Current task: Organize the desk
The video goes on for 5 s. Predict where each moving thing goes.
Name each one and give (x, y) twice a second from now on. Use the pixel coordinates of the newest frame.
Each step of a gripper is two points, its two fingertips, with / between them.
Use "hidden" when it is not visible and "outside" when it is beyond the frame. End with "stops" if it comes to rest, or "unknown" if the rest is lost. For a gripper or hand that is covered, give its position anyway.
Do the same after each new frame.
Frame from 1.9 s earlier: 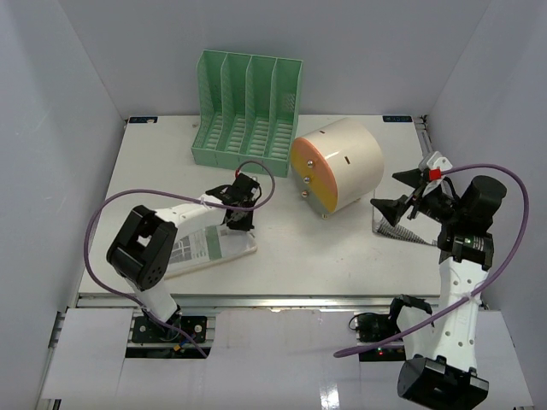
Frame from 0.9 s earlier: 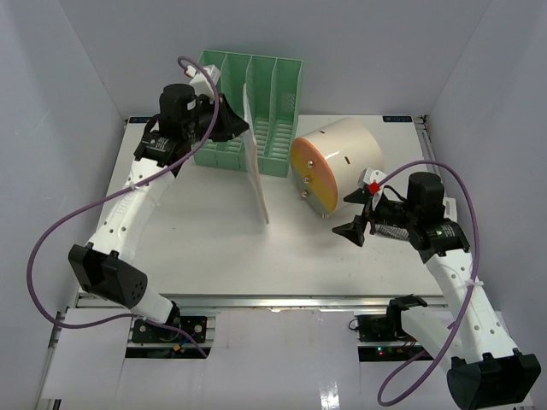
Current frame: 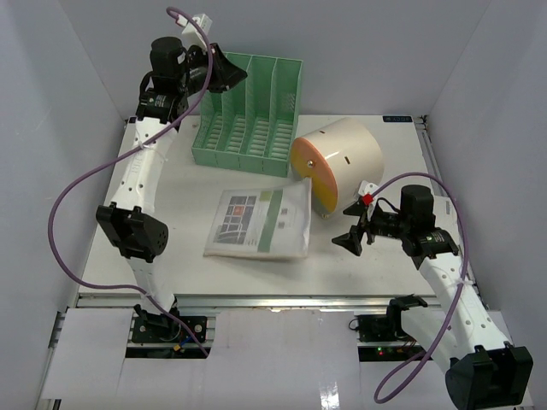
clear zip document pouch: (260, 222) (259, 240) (259, 240) (259, 240) (260, 239) (255, 237) (251, 234) (246, 232) (248, 235) (248, 236) (252, 238)
robot's left gripper: (243, 75)/(245, 75) (232, 190)/(247, 192) (258, 238)/(276, 248) (281, 255)/(285, 281) (290, 256)/(290, 274) (293, 265)/(293, 265) (276, 242)/(276, 242) (270, 246)/(270, 246) (267, 244)/(267, 245) (263, 240)/(277, 265) (269, 244)/(269, 244)
robot's right gripper: (331, 239)/(342, 212) (323, 249)/(330, 222) (312, 254)/(324, 232) (330, 241)/(340, 214) (335, 240)/(344, 213) (336, 239)/(346, 212) (330, 248)/(336, 221) (308, 254)/(300, 223) (285, 241)/(283, 232) (284, 233)/(283, 233) (290, 238)/(288, 224)

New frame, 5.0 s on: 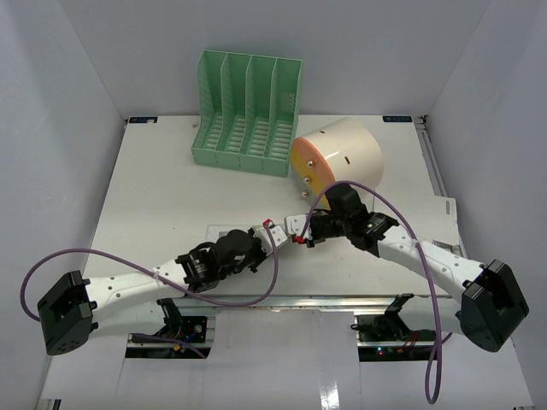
clear zip document pouch: (252, 238) (229, 202) (238, 89) (244, 82) (241, 65) (240, 59) (234, 55) (248, 74) (253, 86) (255, 84) (257, 97)
robot's left gripper: (270, 245)/(270, 245) (236, 194)/(236, 194) (238, 73)/(238, 73) (247, 66)/(247, 66) (244, 48)/(244, 48) (240, 43)/(240, 43) (228, 31)/(228, 31) (243, 55)/(243, 55) (252, 78)/(252, 78) (253, 72)/(253, 72) (247, 98)/(262, 105)
robot's right gripper: (289, 235)/(288, 229) (297, 222)/(299, 189) (322, 217)/(330, 186) (326, 224)/(333, 194) (326, 224)/(333, 194) (325, 227)/(333, 198) (326, 227)/(333, 198) (326, 227)/(333, 199) (327, 229)/(334, 201) stops

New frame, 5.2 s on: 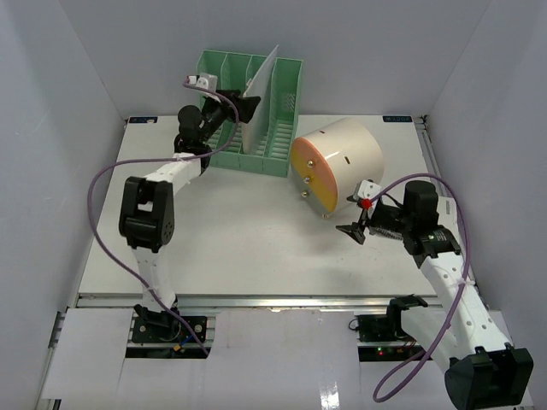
white paper booklet: (415, 219) (415, 219) (415, 219) (415, 219) (399, 229) (366, 241) (326, 240) (317, 241) (308, 246) (307, 244) (303, 229)
robot's left gripper: (238, 90)/(257, 96) (208, 136)/(231, 141) (214, 203)/(232, 209) (223, 227)/(237, 227) (234, 240)/(244, 237) (264, 245)/(277, 240) (274, 240)/(290, 236) (257, 224)/(272, 250) (263, 226)/(274, 256) (279, 238)/(282, 258) (283, 245)/(283, 245)
robot's right gripper: (336, 225)/(346, 199) (388, 237)/(401, 210) (386, 246)/(392, 220) (384, 233)/(385, 226) (385, 243)/(385, 243) (360, 262)/(360, 261) (325, 256)/(324, 255) (317, 246)/(317, 245) (316, 243)/(316, 242) (313, 239)/(313, 238) (312, 241)/(306, 210)

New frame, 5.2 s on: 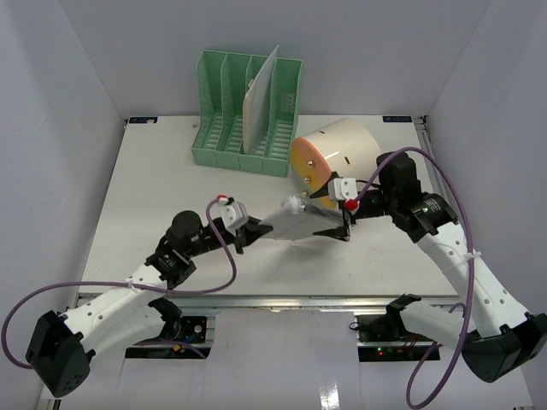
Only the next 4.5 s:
white paper booklet: (301, 220) (238, 139) (213, 96) (231, 102) (225, 94) (218, 88) (229, 101) (236, 110) (240, 114) (240, 114)
robot's left gripper: (271, 223)/(271, 223) (191, 135)/(192, 135) (213, 88)/(213, 89) (222, 98)/(222, 98) (209, 90)/(209, 90) (206, 86)/(207, 86) (221, 98)/(222, 98) (223, 101)/(234, 101) (210, 83)/(238, 81) (195, 169)/(222, 181)
robot's right gripper: (312, 231)/(310, 197) (328, 219)/(337, 190) (328, 224)/(338, 196) (329, 223)/(339, 196) (329, 222)/(339, 195) (330, 223)/(340, 196) (330, 223)/(341, 196) (331, 222)/(342, 195) (343, 215)/(357, 191) (369, 197)/(395, 183)

